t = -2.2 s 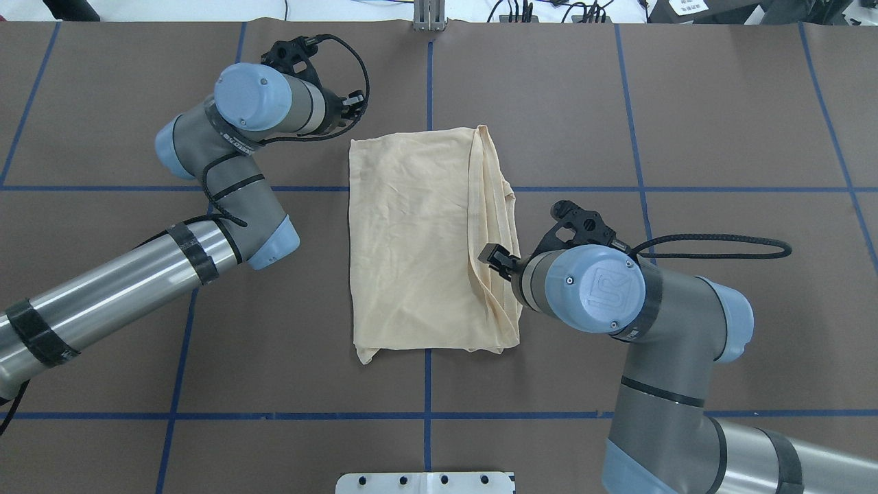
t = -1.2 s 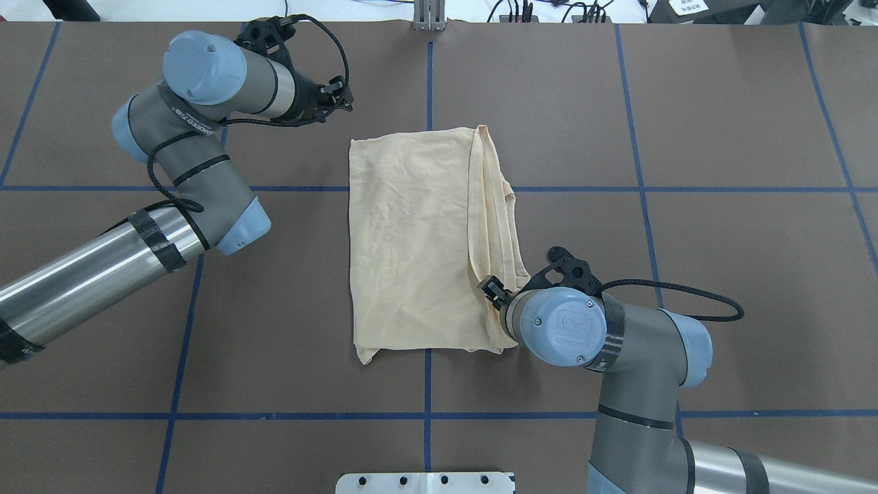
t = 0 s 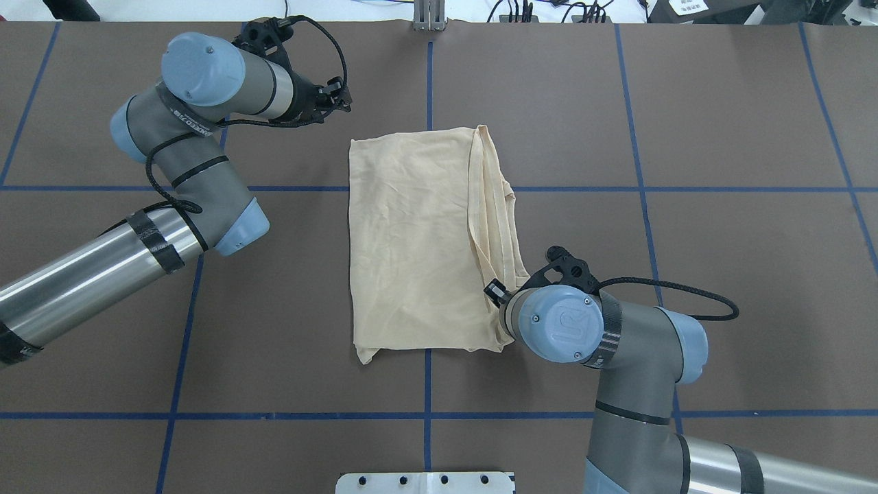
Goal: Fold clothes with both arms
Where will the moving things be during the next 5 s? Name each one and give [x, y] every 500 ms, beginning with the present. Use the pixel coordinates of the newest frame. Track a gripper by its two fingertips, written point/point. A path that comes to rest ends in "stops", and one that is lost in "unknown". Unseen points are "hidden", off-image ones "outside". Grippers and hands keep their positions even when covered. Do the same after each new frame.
robot's left gripper: [324, 118]/[349, 108] [304, 166]/[327, 151] [328, 287]/[348, 269] [346, 331]/[363, 315] [355, 347]/[371, 331] [359, 352]/[371, 341] [367, 347]/[368, 346] [373, 382]/[374, 381] [362, 301]/[362, 301] [351, 218]/[351, 217] [328, 180]/[335, 175]
robot's right gripper: [509, 311]/[510, 312] [513, 310]/[514, 311] [519, 311]/[520, 312] [518, 310]/[520, 312] [518, 310]/[519, 311] [517, 310]/[518, 311] [518, 310]/[519, 311] [530, 335]/[531, 337] [521, 264]/[522, 265] [486, 182]/[487, 184] [472, 146]/[486, 161]

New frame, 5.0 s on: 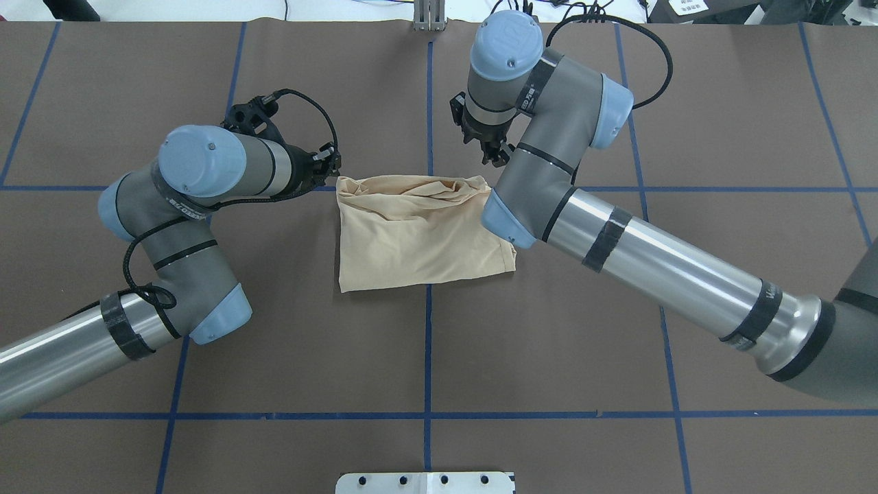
robot's left gripper: [327, 179]/[335, 174] [306, 163]/[333, 145] [287, 134]/[314, 118] [263, 116]/[291, 100] [259, 117]/[286, 101] [257, 117]/[284, 103] [230, 116]/[259, 108] [152, 116]/[183, 118] [6, 107]/[39, 121] outside outside
robot's right gripper: [472, 145]/[487, 161] [467, 107]/[502, 141] [453, 179]/[483, 206] [445, 235]/[447, 236] [444, 201]/[444, 201] [466, 135]/[466, 135] [514, 102]/[514, 102] [629, 101]/[637, 104] [754, 139]/[809, 144] [869, 175]/outside outside

